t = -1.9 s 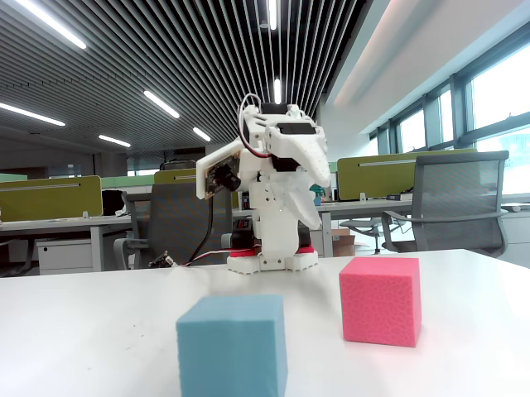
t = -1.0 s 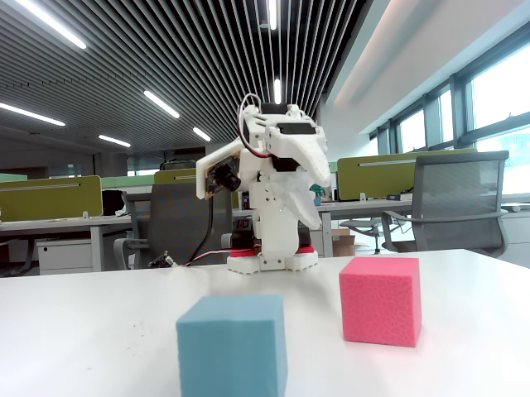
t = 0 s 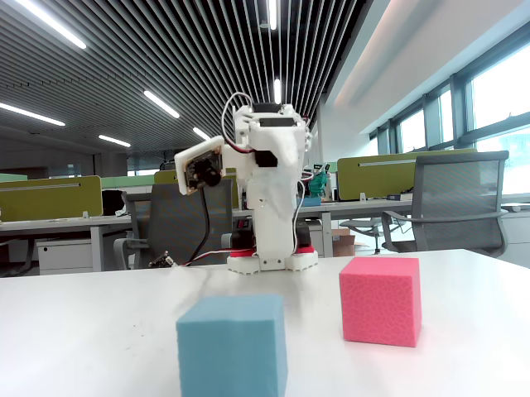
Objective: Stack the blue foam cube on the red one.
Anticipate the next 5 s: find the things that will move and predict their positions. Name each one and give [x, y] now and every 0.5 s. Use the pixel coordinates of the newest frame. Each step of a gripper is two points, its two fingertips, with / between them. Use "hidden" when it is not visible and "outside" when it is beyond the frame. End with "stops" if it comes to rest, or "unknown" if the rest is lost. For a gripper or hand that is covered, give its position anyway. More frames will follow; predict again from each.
blue foam cube: [234, 347] [234, 347] [234, 347] [234, 347] [234, 347] [235, 346] [263, 249] [342, 152] [384, 203] [373, 237] [372, 236]
white robot gripper: [290, 165]/[286, 217] [247, 127]/[253, 180] [211, 81]/[234, 156] [201, 204]/[242, 239] [206, 307]/[249, 303] [222, 350]/[255, 327] [259, 244]/[273, 238] [349, 135]/[331, 147] [403, 194]/[373, 195] [390, 229]/[365, 226] [360, 175]/[345, 192]

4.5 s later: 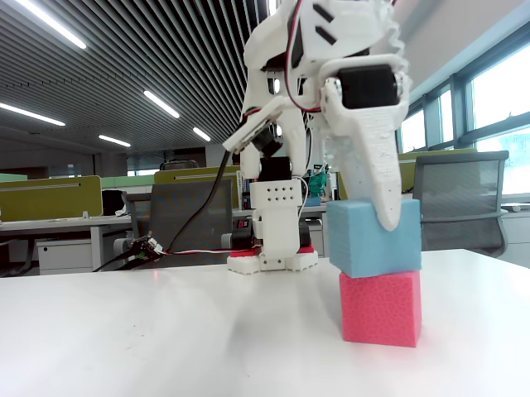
white robot gripper: [390, 229]/[365, 226] [360, 175]/[345, 192] [330, 121]/[324, 158] [315, 106]/[314, 153] [324, 148]/[321, 190] [334, 191]/[328, 227] [333, 186]/[328, 227] stops

